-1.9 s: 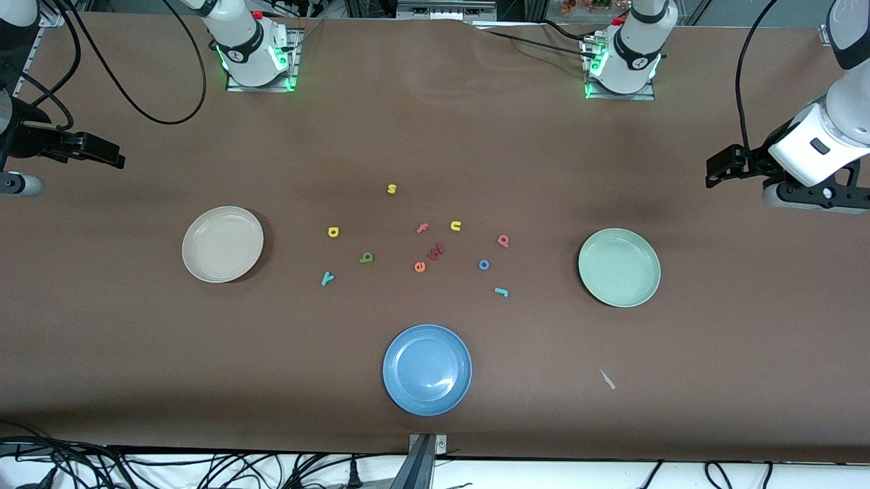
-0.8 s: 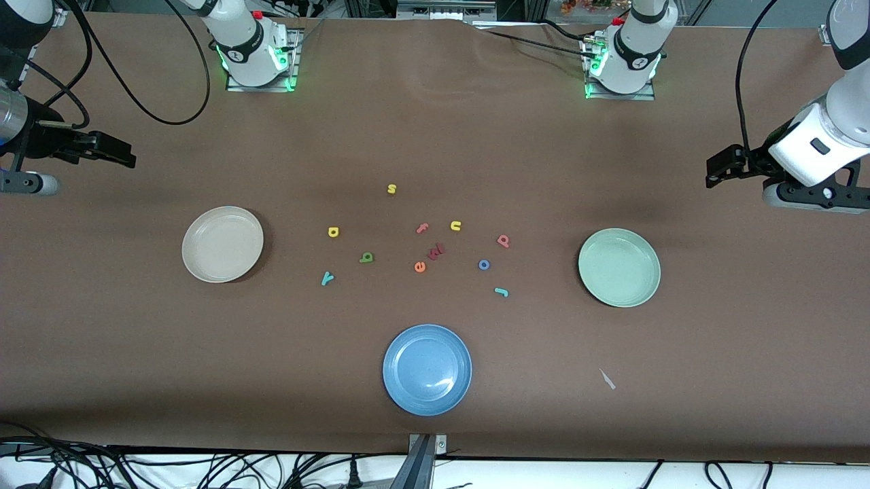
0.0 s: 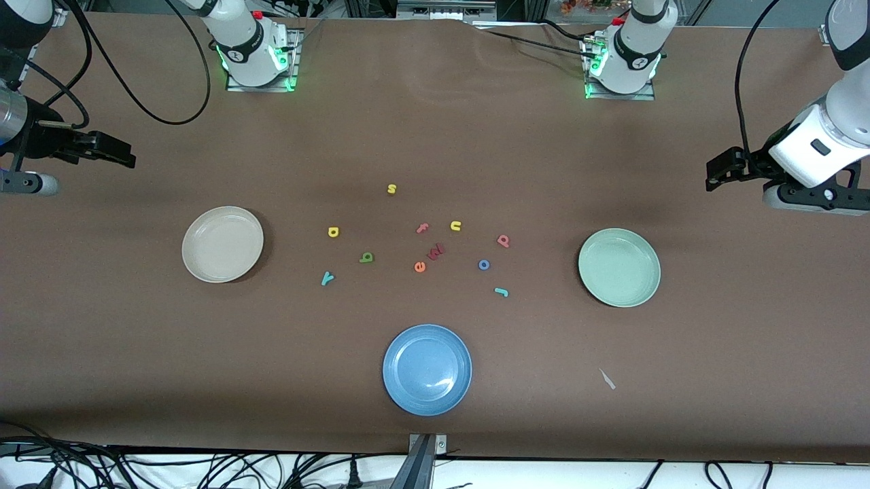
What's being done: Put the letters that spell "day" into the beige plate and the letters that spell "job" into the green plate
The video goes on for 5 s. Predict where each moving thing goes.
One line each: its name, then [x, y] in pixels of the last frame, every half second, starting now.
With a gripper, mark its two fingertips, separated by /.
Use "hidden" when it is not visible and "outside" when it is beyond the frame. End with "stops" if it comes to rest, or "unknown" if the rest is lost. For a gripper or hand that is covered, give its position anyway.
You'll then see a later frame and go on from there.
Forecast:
robot's left gripper: [709, 185]/[761, 190] [707, 186]/[760, 191] [698, 185]/[752, 192] [701, 185]/[754, 192] [705, 185]/[758, 193] [703, 185]/[756, 194] [703, 185]/[756, 193] [703, 185]/[756, 193] [694, 184]/[746, 193] [671, 190]/[720, 201] [622, 210]/[666, 217]

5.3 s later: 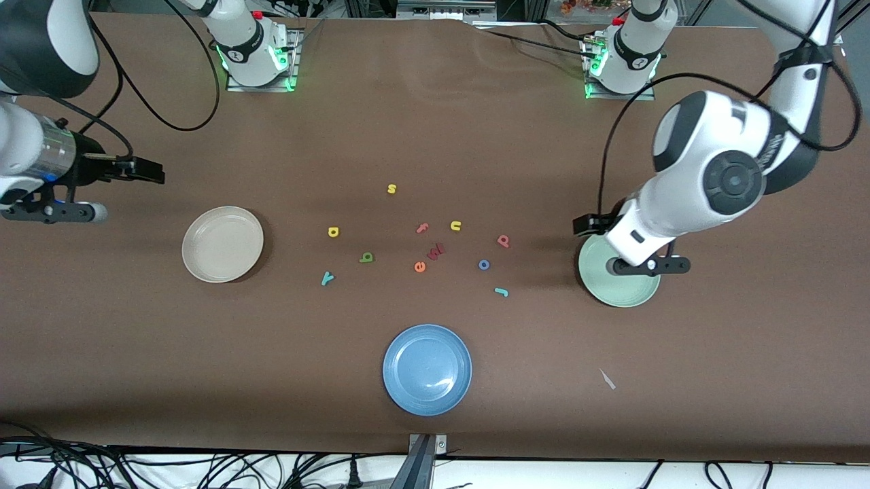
robot's left gripper: [582, 230]/[625, 230] [532, 255]/[566, 234] [498, 286]/[517, 254] [494, 296]/[505, 273] [494, 293]/[503, 276] [493, 297]/[501, 281] [495, 292]/[499, 285] [497, 293]/[498, 290] [512, 283]/[514, 281] [559, 264]/[562, 263] [601, 259]/[604, 259]
robot's right gripper: [112, 177]/[161, 179] [178, 207]/[224, 208] [267, 231]/[307, 237] [297, 238]/[333, 246] [306, 234]/[340, 243] [315, 228]/[347, 235] [319, 233]/[347, 239] [324, 234]/[343, 238] [329, 236]/[338, 238] [327, 238]/[337, 240] [266, 244]/[276, 245]

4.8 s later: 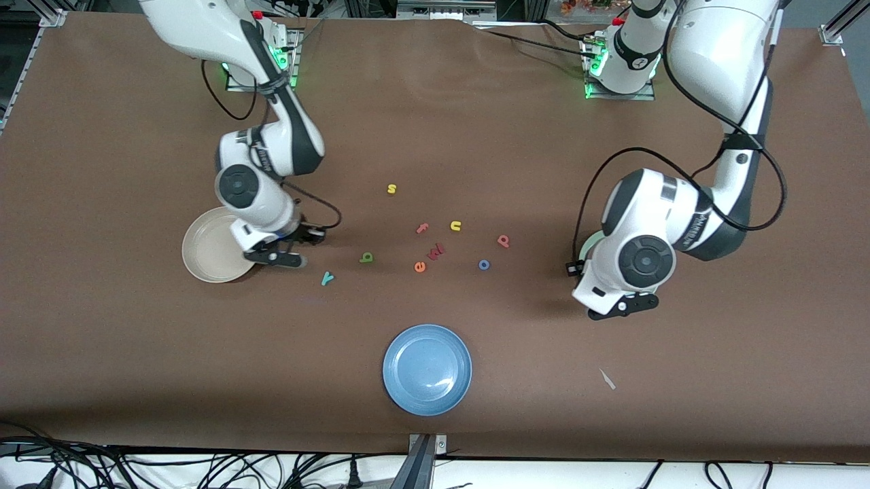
robot's left gripper: [588, 262]/[591, 261] [604, 255]/[608, 255] [595, 262]/[598, 262] [596, 266]/[602, 266] [579, 266]/[607, 263] [522, 252]/[556, 240] [497, 252]/[523, 232] [497, 251]/[510, 238] [496, 245]/[507, 234] [496, 242]/[503, 235] [510, 238]/[516, 230]
robot's right gripper: [302, 241]/[312, 242] [233, 245]/[243, 245] [232, 249]/[259, 257] [266, 260]/[292, 281] [297, 269]/[321, 292] [309, 268]/[333, 289] [319, 275]/[328, 283] [323, 277]/[328, 281] [284, 269]/[289, 271] [246, 253]/[251, 254] [233, 246]/[248, 247]

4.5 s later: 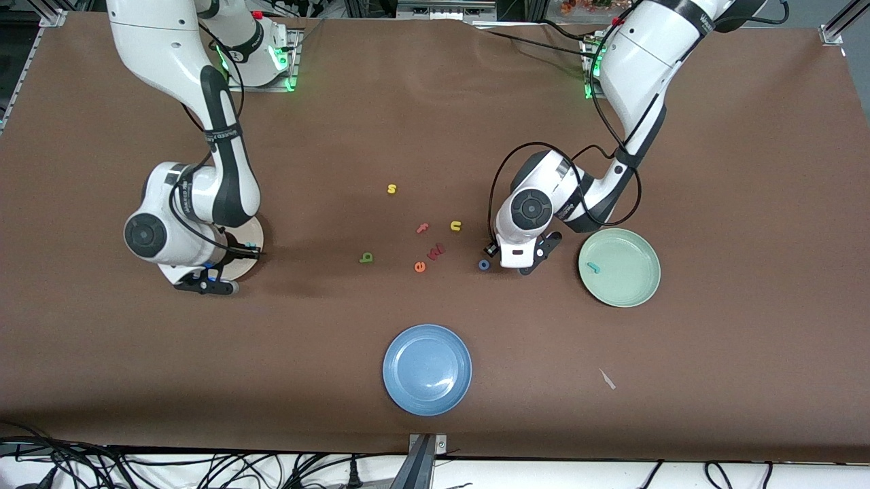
robot's left gripper: [496, 242]/[503, 235] [511, 237]/[518, 230] [566, 239]/[576, 233] [609, 244]/[619, 240] [607, 244]/[617, 241] [600, 248]/[609, 245] [593, 252]/[617, 244] [572, 254]/[607, 241] [516, 255]/[548, 237] [479, 267]/[507, 248] [476, 263]/[499, 253]
robot's right gripper: [244, 253]/[250, 254] [233, 246]/[250, 248] [266, 246]/[297, 257] [320, 248]/[347, 267] [349, 245]/[372, 269] [350, 244]/[371, 269] [350, 241]/[372, 267] [351, 240]/[369, 269] [354, 242]/[370, 271] [358, 249]/[369, 271] [360, 251]/[369, 270]

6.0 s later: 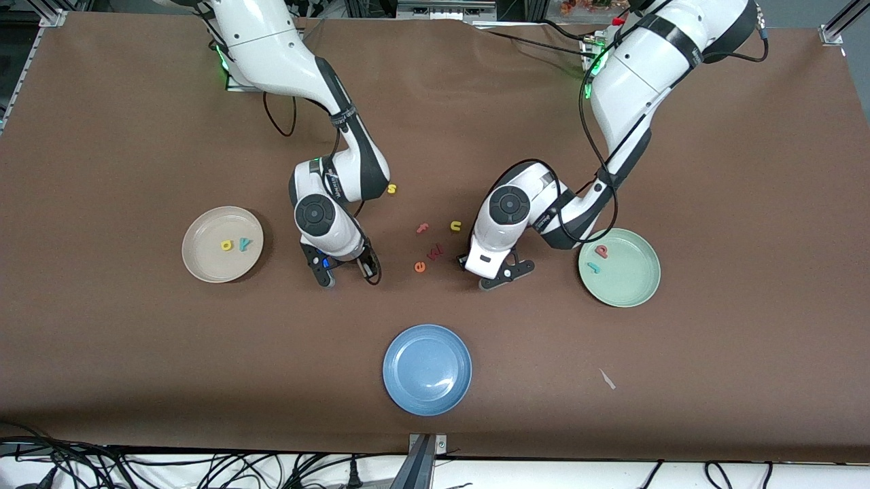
robot's left gripper: [469, 266]/[489, 258] [475, 267]/[483, 263] [491, 278]/[499, 274] [547, 277]/[558, 275] [620, 276]/[631, 278] [613, 263]/[622, 265] [612, 266]/[625, 269] [622, 255]/[661, 264] [640, 208]/[690, 219] [670, 188]/[725, 202] [705, 186]/[762, 197]
robot's right gripper: [366, 255]/[371, 266] [367, 256]/[372, 265] [350, 248]/[358, 255] [300, 239]/[310, 243] [250, 228]/[262, 230] [218, 239]/[230, 240] [217, 235]/[240, 238] [207, 226]/[243, 231] [175, 206]/[216, 211] [147, 203]/[195, 202] [88, 185]/[139, 186]

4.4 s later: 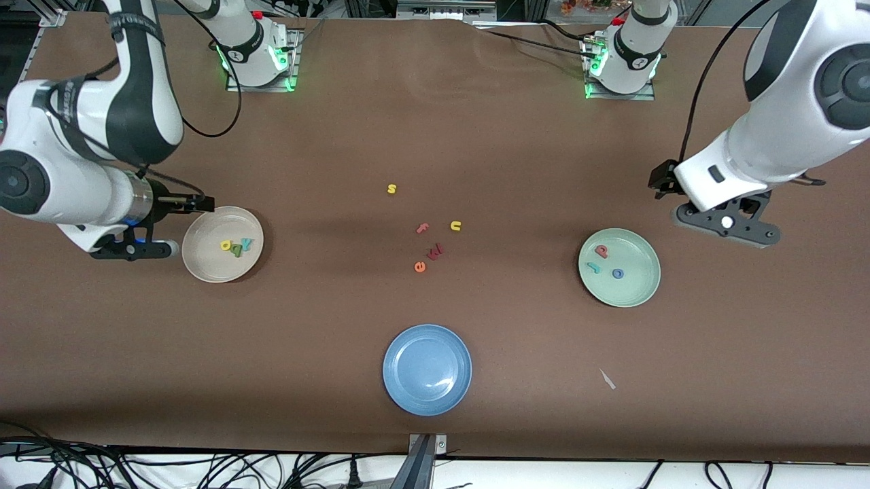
robot's left gripper: [661, 193]/[714, 207] [703, 190]/[761, 202] [710, 175]/[763, 184] [711, 159]/[764, 169] [715, 153]/[769, 162] [722, 148]/[779, 156] [714, 156]/[769, 165] stops
robot's right gripper: [161, 207]/[207, 206] [94, 187]/[145, 188] [95, 182]/[144, 183] [103, 180]/[150, 180] [100, 179]/[148, 178] [101, 175]/[149, 174] [92, 176]/[142, 176] [93, 178]/[142, 177] [92, 177]/[141, 178] [88, 177]/[138, 178] [84, 176]/[133, 178]

